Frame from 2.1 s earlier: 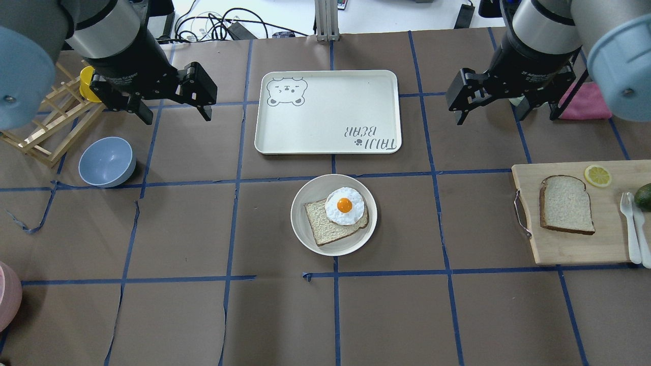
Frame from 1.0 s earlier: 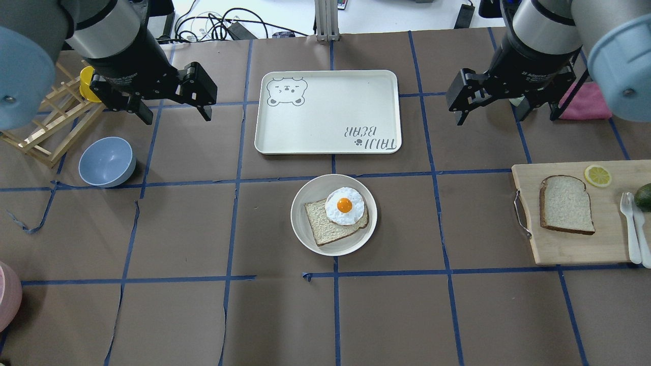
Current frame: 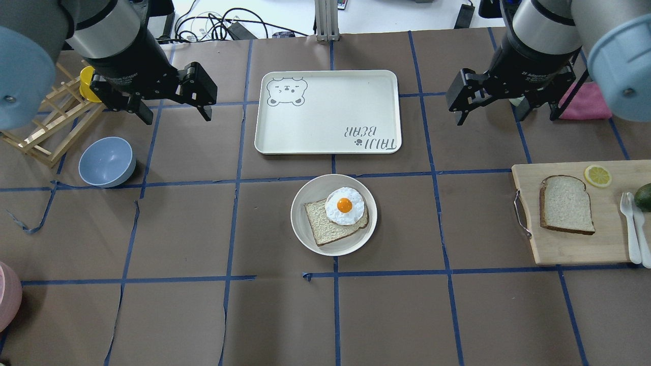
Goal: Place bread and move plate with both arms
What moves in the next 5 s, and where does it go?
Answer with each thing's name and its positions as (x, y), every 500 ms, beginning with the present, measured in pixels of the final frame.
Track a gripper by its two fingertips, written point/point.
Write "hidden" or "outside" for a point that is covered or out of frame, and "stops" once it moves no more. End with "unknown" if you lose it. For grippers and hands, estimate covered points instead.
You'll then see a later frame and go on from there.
robot's right gripper: (460, 120)/(516, 117) (460, 120)/(516, 117) (460, 120)/(516, 117) (460, 121)/(515, 118) (461, 121)/(516, 118) (463, 125)/(516, 122) (500, 121)/(551, 124) (510, 128)/(553, 133) (527, 154)/(556, 158) (533, 162)/(560, 167) (538, 170)/(563, 174)

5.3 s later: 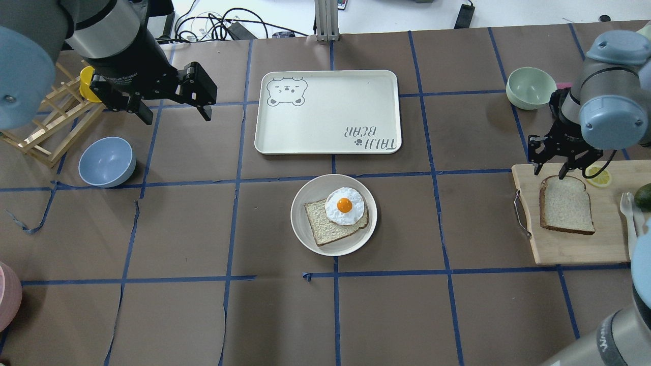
bread slice with dark crust: (567, 204) (567, 204) (567, 204) (568, 204) (570, 204) (574, 204) (574, 199) (561, 184) (521, 170) (434, 180) (349, 189)
robot's right gripper: (538, 171)/(561, 175) (536, 173)/(559, 177) (536, 175)/(557, 178) (535, 176)/(556, 180) (543, 179)/(550, 180) (550, 182)/(551, 182) (557, 176)/(558, 177) (561, 155)/(561, 156) (522, 136)/(523, 136) (425, 145)/(426, 145) (355, 157)/(355, 157)

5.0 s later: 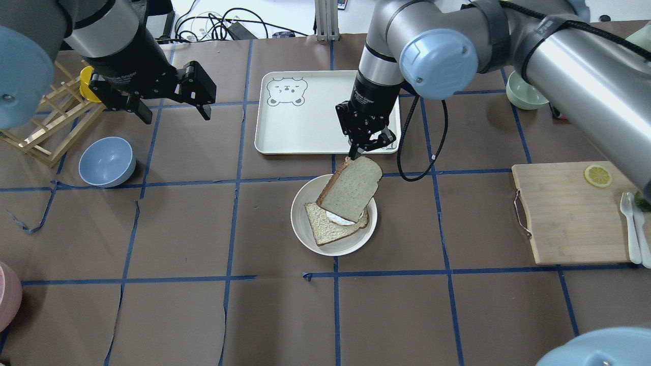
bread slice with dark crust: (350, 189) (331, 201) (334, 205) (341, 206) (346, 205) (343, 201) (339, 197) stops
robot's left gripper: (153, 120)/(207, 116) (153, 120)/(207, 116) (153, 120)/(207, 116) (153, 120)/(207, 116) (153, 120)/(207, 116) (153, 120)/(207, 116) (153, 120)/(207, 116) (153, 121)/(207, 116) (156, 119)/(209, 115) (162, 122)/(214, 118) (199, 150)/(242, 139)
robot's right gripper: (356, 156)/(356, 157) (338, 172)/(339, 172) (341, 176)/(342, 177) (351, 175)/(351, 175) (358, 173)/(358, 174) (356, 172)/(358, 174) (352, 169)/(358, 176) (371, 149)/(387, 159) (402, 123)/(447, 134) (421, 125)/(471, 122) (436, 125)/(488, 119)

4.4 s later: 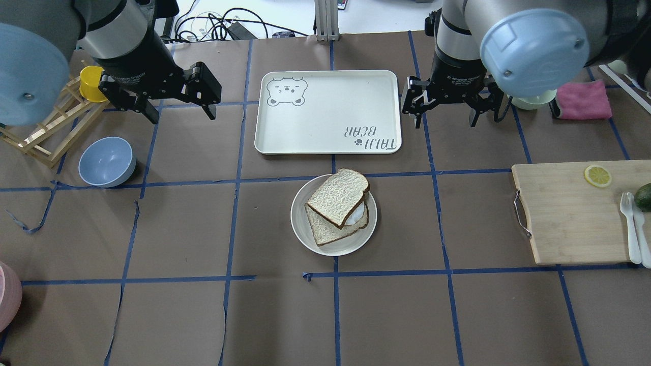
bread slice with dark crust: (339, 197) (339, 197) (339, 197) (339, 197) (339, 197) (337, 197) (333, 201) (333, 198) (335, 189) (335, 178) (334, 156)
round white plate: (334, 215) (334, 215) (334, 215) (334, 215) (334, 215) (332, 215) (328, 216) (328, 213) (329, 205) (328, 193) (328, 173)
pale bread slice: (335, 220) (335, 220) (335, 220) (335, 220) (335, 220) (334, 220) (331, 222) (331, 219) (332, 211) (332, 200) (332, 179)
fried egg: (345, 206) (345, 206) (345, 206) (345, 206) (345, 206) (343, 208) (340, 210) (341, 207) (341, 199) (342, 188) (341, 167)
robot's left gripper: (160, 121)/(212, 116) (192, 145)/(237, 135) (232, 177)/(271, 164) (251, 202)/(288, 191) (269, 225)/(305, 215) (276, 235)/(307, 226) (290, 235)/(297, 233) (293, 230)/(293, 230) (292, 222)/(292, 222) (295, 208)/(295, 208) (295, 193)/(295, 193)
robot's right gripper: (420, 124)/(469, 123) (431, 125)/(483, 119) (459, 123)/(514, 120) (459, 120)/(514, 117) (462, 120)/(517, 115) (463, 121)/(517, 114) (461, 120)/(516, 113) (456, 112)/(510, 106) stops

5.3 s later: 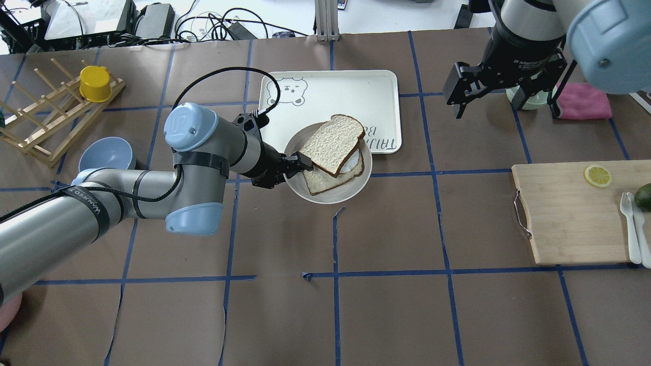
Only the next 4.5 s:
bread slice with dark crust: (333, 144) (330, 119) (328, 95) (327, 86) (329, 93) stops
round white plate: (328, 163) (325, 137) (322, 112) (323, 103) (327, 109) (330, 114) stops
pale bread slice: (332, 169) (329, 143) (327, 117) (327, 108) (330, 114) stops
fried egg: (341, 157) (338, 131) (335, 106) (335, 97) (338, 103) stops
robot's left gripper: (297, 178)/(297, 178) (297, 137)/(297, 137) (294, 115)/(294, 115) (298, 120)/(298, 120) (296, 126)/(301, 122) (274, 121)/(299, 107) (246, 117)/(281, 102) (207, 128)/(253, 114) (175, 137)/(227, 131) (161, 131)/(214, 129)

